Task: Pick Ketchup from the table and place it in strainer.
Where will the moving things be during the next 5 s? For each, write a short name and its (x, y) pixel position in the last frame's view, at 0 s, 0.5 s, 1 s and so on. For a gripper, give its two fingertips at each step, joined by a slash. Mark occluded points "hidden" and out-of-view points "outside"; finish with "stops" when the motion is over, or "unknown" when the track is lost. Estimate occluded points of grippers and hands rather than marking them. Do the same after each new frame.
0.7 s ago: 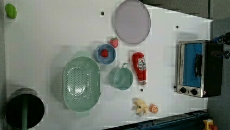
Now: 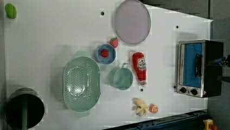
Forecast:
red ketchup bottle: (140, 67) (140, 67) (140, 67) (140, 67) (139, 68) (142, 68) (161, 63) (164, 62) (138, 71) (97, 87) (85, 85)
robot gripper: (208, 63)/(217, 78) (175, 66)/(183, 71) (151, 67)/(158, 66) (142, 65)/(150, 66) (137, 67)/(146, 67) (136, 68)/(146, 68) (154, 64)/(163, 64) (156, 63)/(166, 64) (129, 71)/(140, 72) (87, 86)/(98, 86) (79, 83)/(89, 83)

